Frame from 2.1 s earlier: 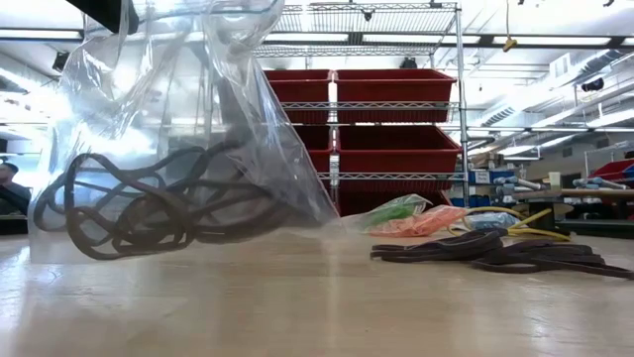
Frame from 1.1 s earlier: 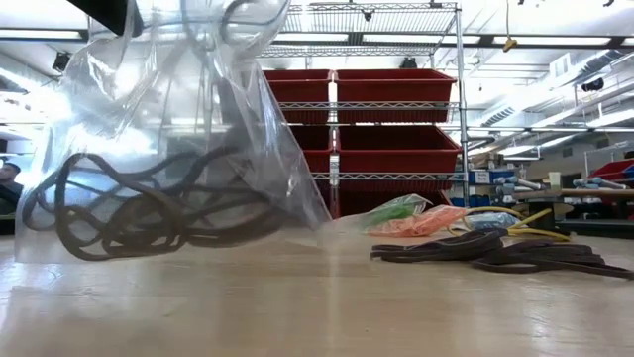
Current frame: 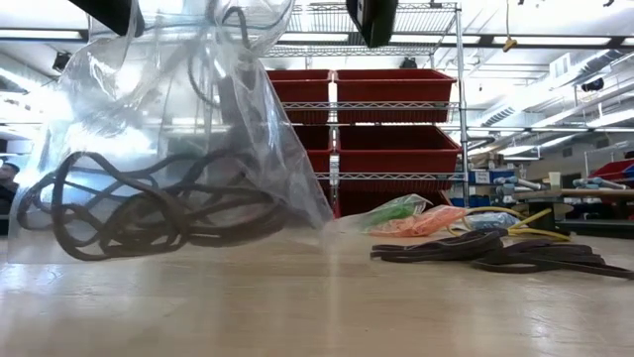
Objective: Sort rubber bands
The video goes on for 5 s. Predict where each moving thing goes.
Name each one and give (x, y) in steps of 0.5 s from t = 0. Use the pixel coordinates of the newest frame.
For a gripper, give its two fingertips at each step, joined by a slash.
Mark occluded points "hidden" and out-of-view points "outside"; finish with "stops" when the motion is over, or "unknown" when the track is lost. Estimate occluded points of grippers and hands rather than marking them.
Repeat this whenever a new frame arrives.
clear zip bag with rubber bands: (167, 138) (161, 138) (161, 138) (161, 138) (171, 137) (168, 138) (176, 137) (182, 136) stops
dark purple rubber band: (219, 50) (231, 35) (252, 38) (256, 32) (241, 265) stops
dark purple rubber band: (414, 247) (414, 247) (414, 247) (414, 247) (414, 247) (414, 247) (414, 247) (396, 247) stops
robot's right gripper: outside outside outside outside outside (354, 78)/(370, 89) (420, 206)/(433, 211) (377, 266)/(390, 265) (388, 252)/(389, 252) (378, 245)/(391, 246) (384, 260)/(398, 258)

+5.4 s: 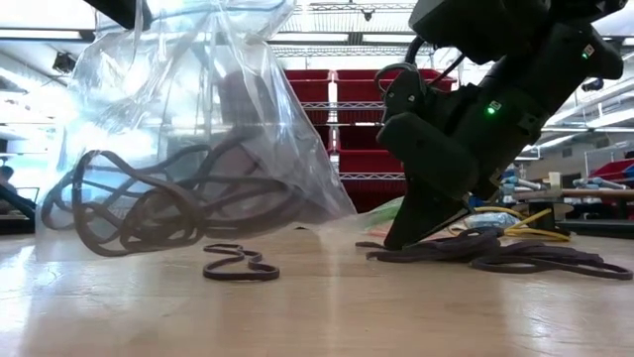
clear zip bag with rubber bands: (185, 134) (186, 133) (187, 133) (191, 132) (195, 131) (195, 131) (188, 131) (184, 131) (186, 131) (186, 132) (199, 129)
dark purple rubber band: (401, 245) hidden hidden hidden hidden hidden (205, 115) (198, 117) (195, 120) (198, 122) (207, 138)
dark purple rubber band: (442, 241) hidden hidden hidden hidden hidden hidden (181, 26) (182, 26) (184, 27) (188, 51)
robot's left gripper: (141, 23)/(140, 23) (140, 23)/(140, 23) (143, 23)/(143, 23) (149, 25)/(148, 25) (148, 26)/(148, 26) (148, 26)/(147, 26) (147, 25)/(146, 25) (147, 26)/(146, 26) (147, 26)/(146, 26) (149, 23)/(148, 23) (157, 25)/(156, 25)
robot's right gripper: (403, 265)/(404, 265) (370, 162)/(370, 162) outside outside outside outside outside outside outside (389, 154)/(397, 164) (277, 269)/(300, 265)

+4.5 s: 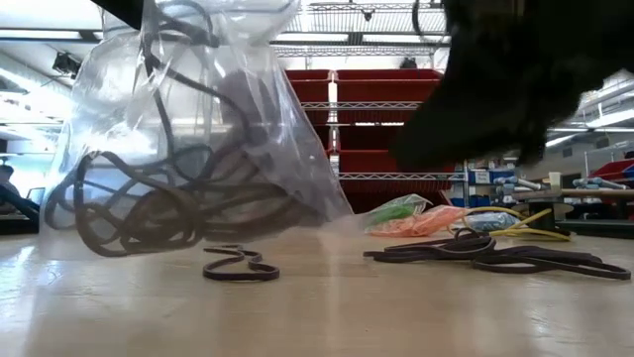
clear zip bag with rubber bands: (186, 132) (199, 129) (196, 128) (194, 124) (183, 119) (163, 115) (177, 120) (191, 125) (184, 127) (174, 127) (178, 127)
dark purple rubber band: (241, 265) (241, 265) (241, 265) (241, 265) (241, 265) (240, 261) (256, 260) (273, 259) (279, 259) (279, 259) (289, 258)
dark purple rubber band: (198, 122) (207, 138) (192, 165) (188, 165) (173, 162) (157, 159) (174, 163) (191, 167) (183, 170) (173, 175) (179, 176)
dark purple rubber band: (184, 27) (188, 51) (190, 136) (193, 148) (179, 147) (158, 151) (177, 163) (196, 176) (187, 185) (177, 190) (186, 191)
robot's left gripper: (149, 23)/(148, 23) (157, 25)/(156, 25) (158, 21)/(157, 21) (158, 19)/(157, 19) (158, 19)/(157, 19) (158, 19)/(157, 19) (158, 19)/(157, 19) (159, 18)/(158, 18) (165, 16)/(165, 16) stops
robot's right gripper: (389, 154)/(397, 164) (277, 269)/(300, 265) (271, 270)/(295, 268) (264, 274)/(288, 273) (255, 275)/(279, 276) (267, 283)/(270, 284) (294, 257)/(294, 257) (359, 163)/(359, 163) (306, 206)/(317, 209) (257, 263)/(289, 258) (308, 293)/(310, 291)

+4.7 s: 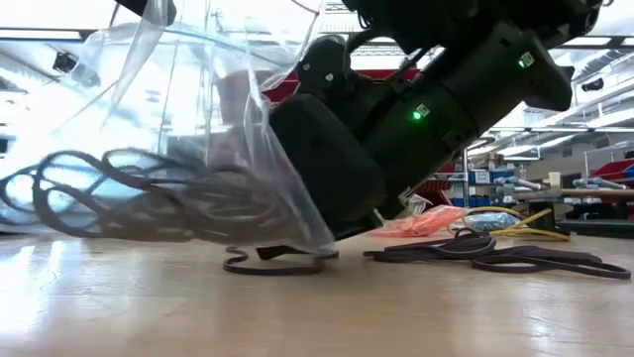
clear zip bag with rubber bands: (173, 127) (181, 127) (190, 127) (196, 127) (198, 127) (200, 127) (201, 126) (204, 125) (208, 124) (213, 122) (226, 115)
dark purple rubber band: (279, 259) (296, 257) (312, 255) (326, 254) (330, 254) (330, 254) (330, 254) (330, 254) (331, 254) (336, 253) (338, 254)
dark purple rubber band: (172, 177) (183, 176) (194, 175) (203, 175) (205, 176) (206, 175) (208, 175) (211, 174) (216, 173) (220, 168) (234, 149)
dark purple rubber band: (178, 191) (191, 191) (203, 190) (214, 190) (217, 190) (218, 189) (221, 188) (224, 188) (229, 186) (233, 181) (249, 164)
robot's left gripper: (167, 17)/(166, 17) (166, 17)/(166, 17) (166, 16)/(165, 16) (167, 14)/(167, 14) (168, 13)/(167, 13) (168, 13)/(167, 13) (174, 13)/(173, 13) (174, 13)/(174, 13) (175, 12)/(174, 12) (176, 10)/(176, 10) outside
robot's right gripper: (275, 278)/(298, 271) (316, 296)/(316, 296) (383, 260)/(383, 260) (419, 239)/(419, 239) (380, 133)/(380, 133) (342, 70)/(343, 70) (388, 175)/(397, 174) (375, 239)/(388, 239) (373, 263)/(381, 262) (375, 243)/(375, 243) (368, 227)/(374, 228)

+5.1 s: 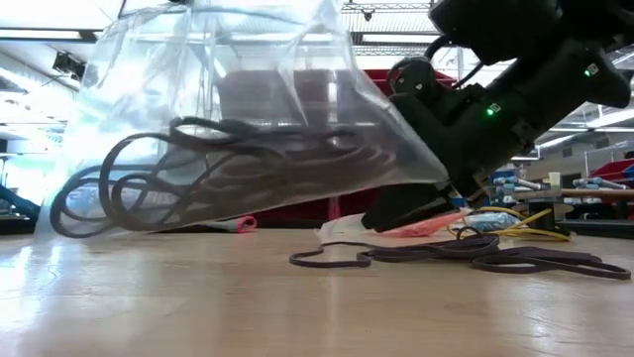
clear zip bag with rubber bands: (228, 114) (228, 115) (227, 116) (227, 116) (230, 113) (230, 113) (230, 113) (231, 112) (234, 110) (239, 104) (246, 97)
dark purple rubber band: (338, 254) (338, 254) (338, 254) (338, 254) (338, 254) (345, 250) (357, 249) stops
dark purple rubber band: (236, 147) (233, 150) (232, 152) (233, 152) (236, 148) (236, 148) (236, 148) (237, 146) (239, 144) (247, 134) (255, 121)
dark purple rubber band: (251, 162) (248, 165) (246, 167) (248, 167) (251, 163) (252, 163) (252, 163) (253, 161) (256, 159) (264, 149) (274, 135)
robot's right gripper: (366, 226)/(375, 229) (355, 230)/(372, 237) (354, 232)/(370, 239) (315, 188)/(330, 202) (340, 235)/(353, 243) (367, 252)/(368, 252) (388, 253)/(388, 253) (372, 224)/(373, 224) (364, 206)/(376, 214) (346, 183)/(358, 193) (333, 160)/(335, 166)

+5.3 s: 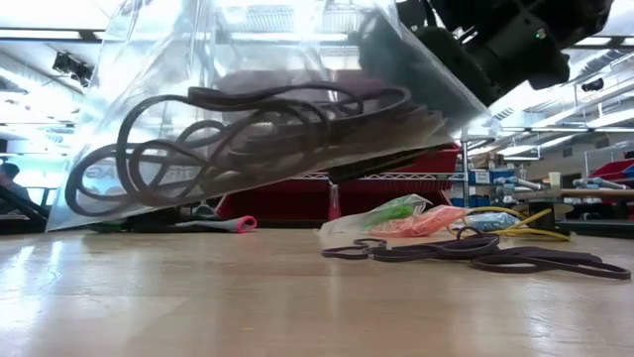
clear zip bag with rubber bands: (250, 93) (258, 86) (271, 76) (274, 71) (273, 69) (277, 66) (282, 59) (283, 57) (289, 52) (312, 46) (307, 48)
dark purple rubber band: (355, 249) (355, 249) (355, 249) (346, 249) (334, 242) (354, 213) (304, 240) (288, 251) (286, 252) (286, 252) (266, 240)
dark purple rubber band: (258, 115) (268, 106) (280, 91) (286, 81) (286, 77) (290, 72) (300, 57) (303, 51) (307, 43) (325, 32) (325, 33)
dark purple rubber band: (277, 129) (289, 119) (302, 104) (308, 95) (308, 91) (312, 86) (322, 70) (325, 65) (330, 57) (348, 45) (347, 46)
robot's right gripper: (331, 175)/(331, 179) (360, 204)/(351, 205) (370, 221)/(359, 218) (358, 284)/(348, 278) (341, 274)/(341, 274) (352, 180)/(352, 180) outside outside (382, 100)/(382, 100) (358, 205)/(364, 208) (308, 277)/(326, 266)

